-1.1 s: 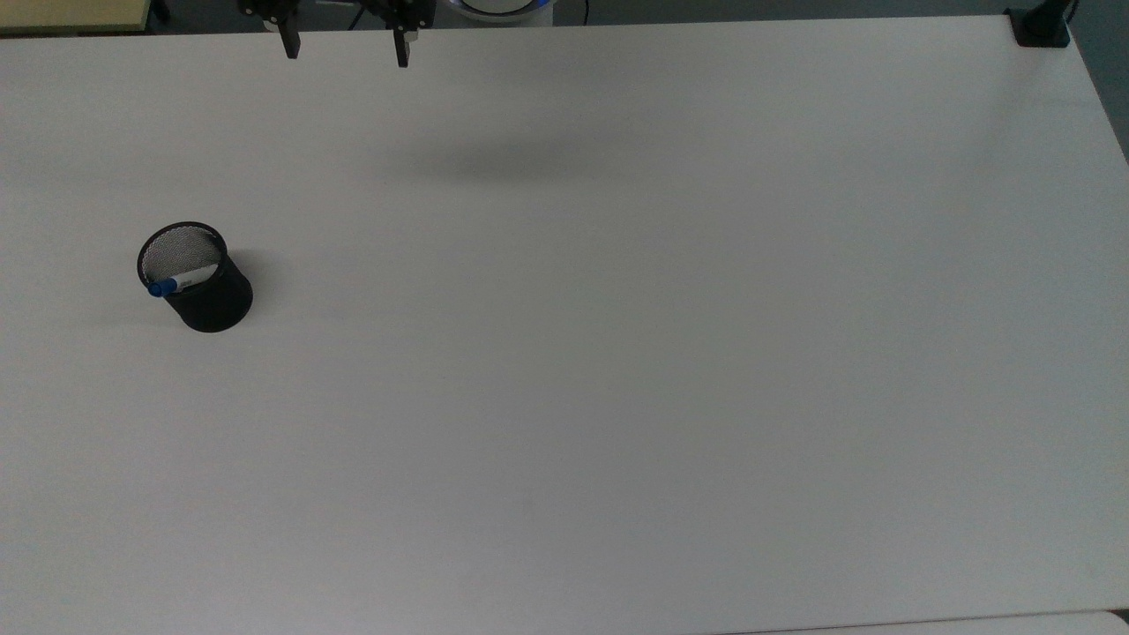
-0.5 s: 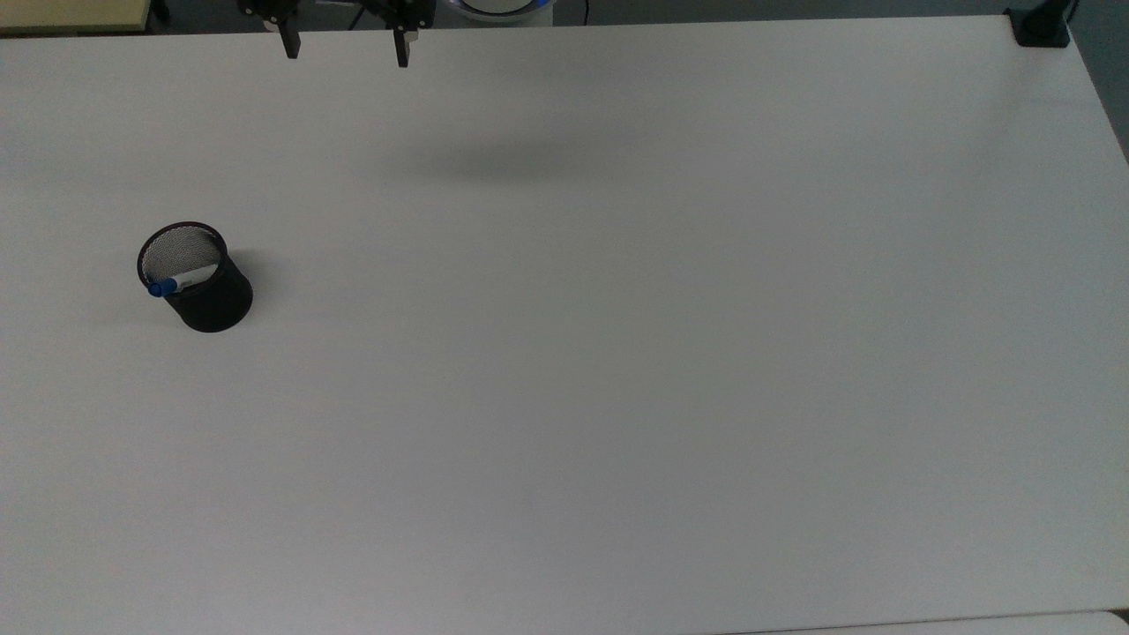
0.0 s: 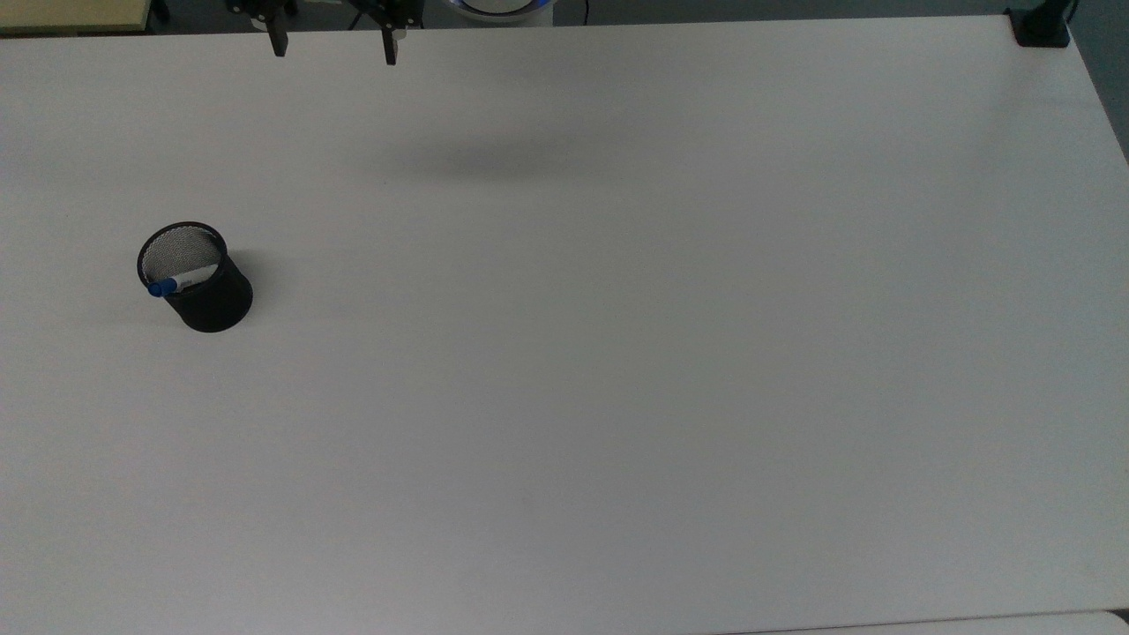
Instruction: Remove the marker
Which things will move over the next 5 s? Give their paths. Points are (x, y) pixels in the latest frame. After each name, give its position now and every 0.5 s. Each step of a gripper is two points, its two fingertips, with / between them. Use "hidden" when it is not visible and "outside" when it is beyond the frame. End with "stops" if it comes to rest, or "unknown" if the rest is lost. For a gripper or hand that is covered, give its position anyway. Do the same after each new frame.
white marker with blue cap: (187, 279) (187, 279) (187, 279) (187, 279) (173, 273) (156, 251) (190, 140) (357, 188) (408, 252) (421, 287) (421, 296)
gripper: (288, 51)/(390, 59) (157, 53)/(262, 56) (84, 180)/(183, 193) (105, 262)/(191, 280) (162, 298)/(180, 302) (108, 269)/(125, 274) (146, 129)/(164, 132) (343, 220)/(360, 221) (395, 296)/(410, 296) (410, 333)/(428, 334) (382, 331)/(456, 334)

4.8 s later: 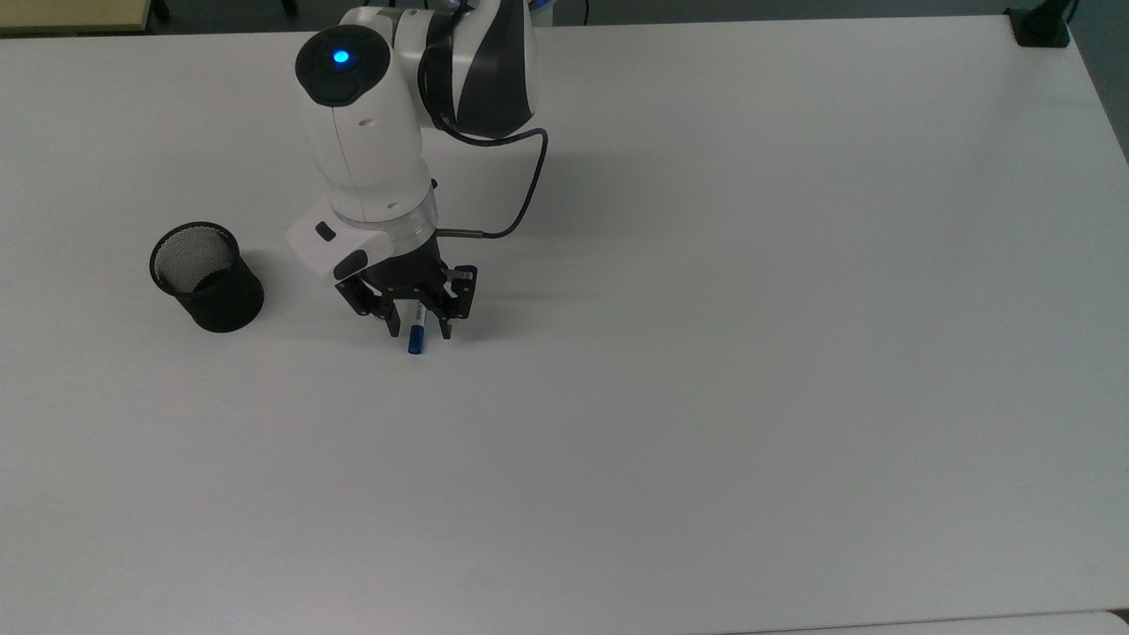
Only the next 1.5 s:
gripper: (399, 334)/(445, 336) (363, 300)/(448, 304) (295, 91)/(392, 98) outside

